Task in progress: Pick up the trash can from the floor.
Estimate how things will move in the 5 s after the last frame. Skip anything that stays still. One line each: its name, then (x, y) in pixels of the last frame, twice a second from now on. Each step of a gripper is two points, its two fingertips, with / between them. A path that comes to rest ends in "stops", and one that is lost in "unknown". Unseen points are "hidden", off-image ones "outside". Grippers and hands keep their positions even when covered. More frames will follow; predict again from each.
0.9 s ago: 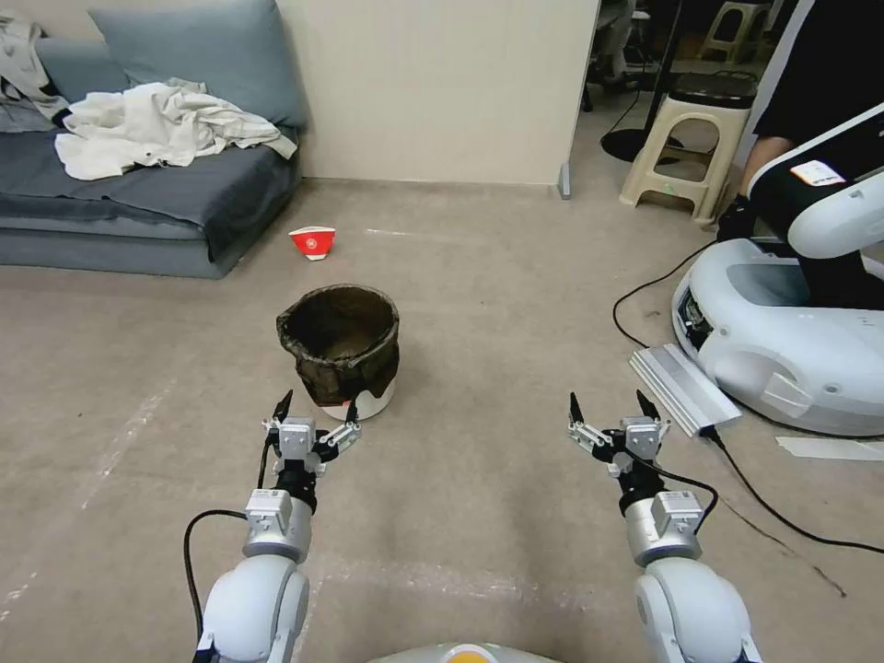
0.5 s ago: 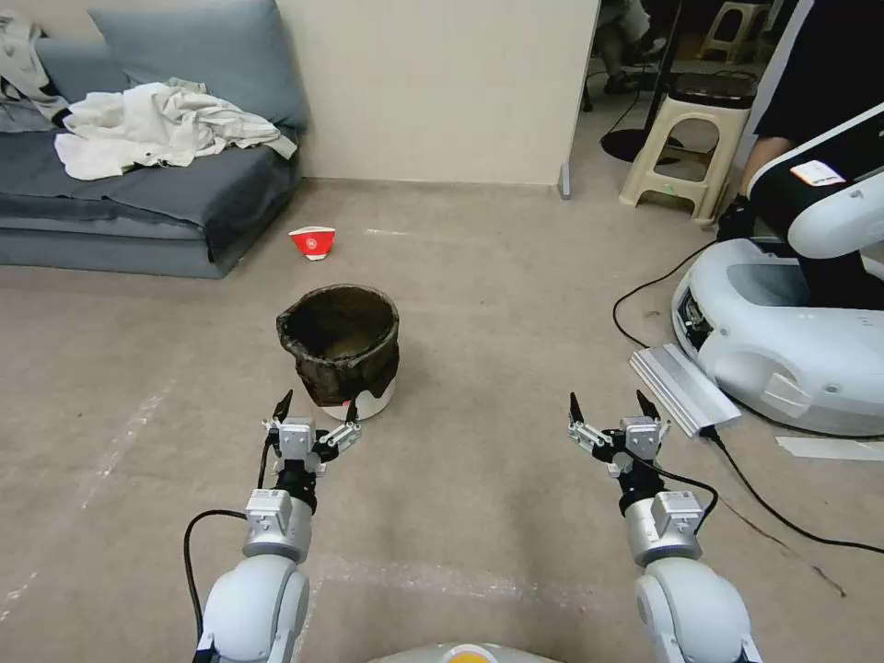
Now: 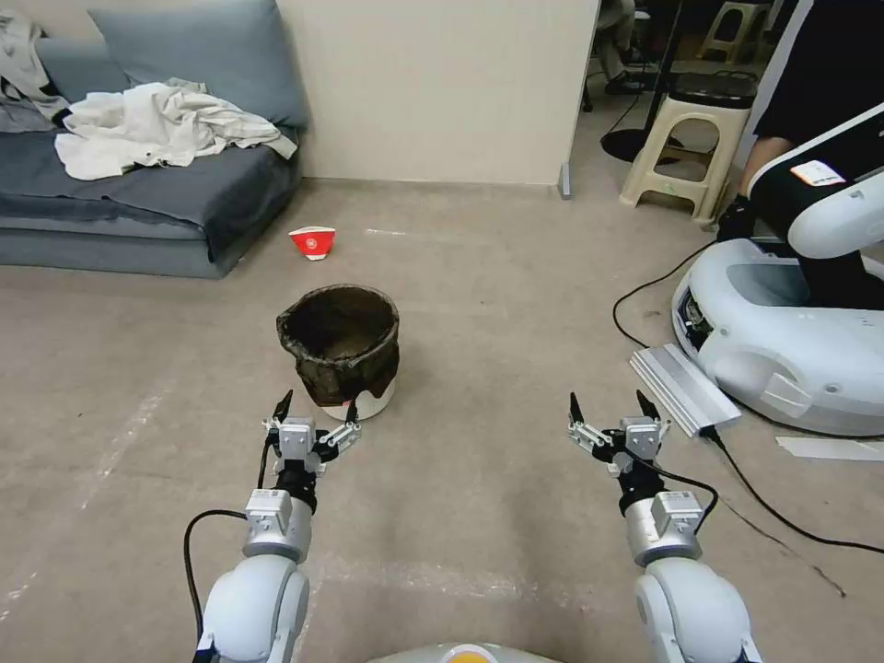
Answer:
trash can with black liner: (341, 351) (341, 351) (341, 351) (346, 350) (368, 347) (390, 344) (407, 344) (406, 359) (403, 385) (403, 396) (403, 396)
robot's left gripper: (293, 392)/(357, 395) (293, 392)/(357, 395) (265, 369)/(337, 371) (236, 361)/(315, 362) (237, 364)/(316, 365) (242, 363)/(320, 365) (241, 361)/(319, 362) (241, 359)/(319, 360) (238, 355)/(316, 356) (253, 350)/(323, 351) (291, 319)/(349, 322)
robot's right gripper: (638, 387)/(572, 390) (638, 387)/(572, 390) (690, 379)/(611, 370) (697, 383)/(617, 376) (697, 380)/(617, 374) (699, 381)/(619, 374) (697, 380)/(618, 373) (693, 379)/(615, 373) (687, 379)/(609, 373) stops

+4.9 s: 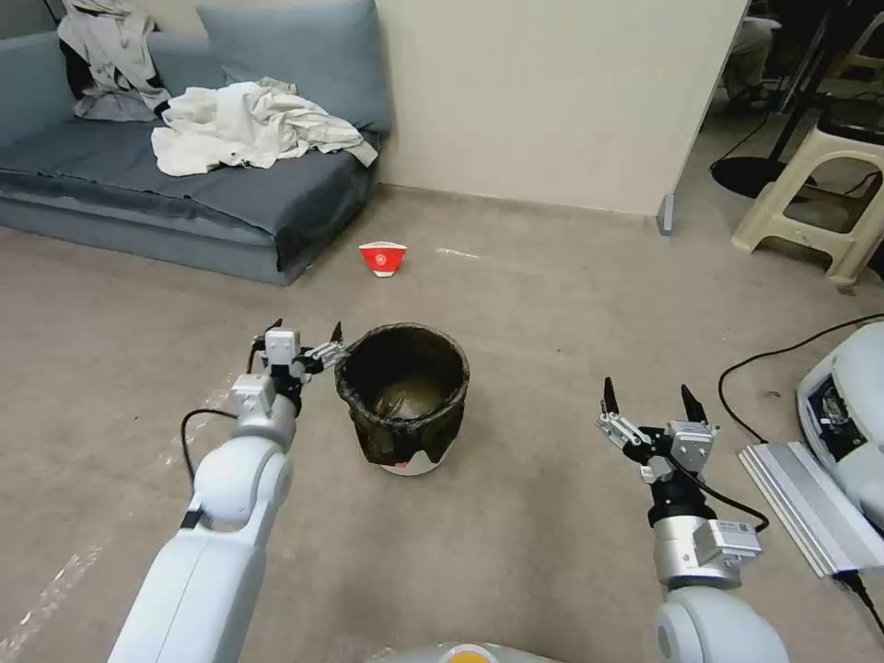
trash can with black liner: (403, 396) (403, 396) (403, 396) (403, 396) (402, 396) (403, 397) (409, 398) (411, 393) (413, 376) (420, 361) (419, 361)
robot's left gripper: (280, 320)/(340, 322) (323, 333)/(376, 334) (317, 364)/(368, 363) (327, 368)/(377, 367) (334, 371)/(383, 371) (338, 372)/(378, 371) (348, 370)/(360, 370) (351, 372)/(356, 371) (357, 347)/(359, 347) (362, 328)/(365, 328) (352, 323)/(354, 323)
robot's right gripper: (684, 381)/(609, 374) (691, 388)/(617, 379) (704, 397)/(629, 385) (717, 400)/(640, 387) (724, 400)/(647, 387) (720, 400)/(644, 387) stops

